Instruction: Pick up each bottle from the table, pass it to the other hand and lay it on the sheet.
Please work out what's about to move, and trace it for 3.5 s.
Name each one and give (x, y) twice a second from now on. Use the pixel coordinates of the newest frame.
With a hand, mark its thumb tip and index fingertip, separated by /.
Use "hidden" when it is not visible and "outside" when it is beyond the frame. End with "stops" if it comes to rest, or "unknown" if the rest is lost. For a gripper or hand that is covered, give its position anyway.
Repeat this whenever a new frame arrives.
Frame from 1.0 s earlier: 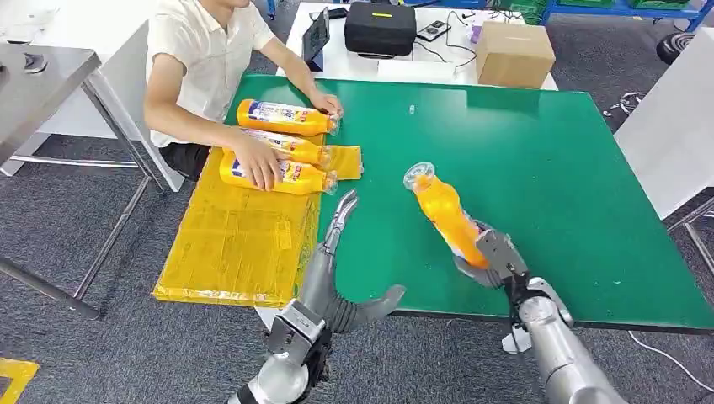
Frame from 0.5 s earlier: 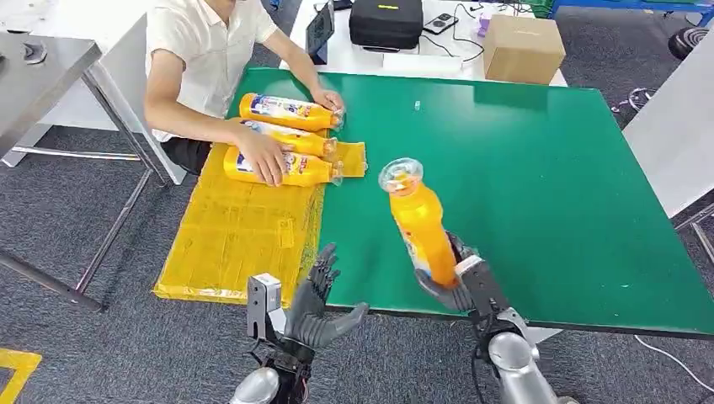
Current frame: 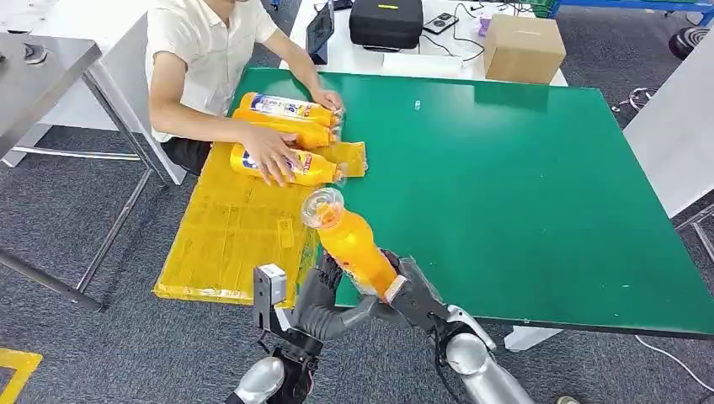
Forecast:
orange juice bottle: (355, 248) (343, 254) (330, 261) (312, 246) (289, 225) (288, 233) (293, 243) (296, 247)
left robot hand: (377, 299)/(335, 250) (368, 286)/(325, 246) (359, 273)/(316, 242) (336, 254)/(293, 224) (300, 248)/(295, 197) (307, 253)/(309, 208) (311, 271)/(324, 214) (329, 260)/(341, 192)
right robot hand: (369, 297)/(377, 251) (353, 305)/(366, 253) (337, 312)/(355, 256) (359, 304)/(383, 234) (426, 269)/(463, 208) (433, 263)/(457, 206) (435, 260)/(451, 204) (436, 263)/(449, 209)
human hand on the left: (297, 137)/(301, 169) (293, 136)/(302, 163) (290, 135)/(302, 157) (290, 136)/(301, 152) (277, 113)/(289, 128) (248, 62)/(254, 74) (251, 59)/(261, 67) (252, 57)/(264, 64)

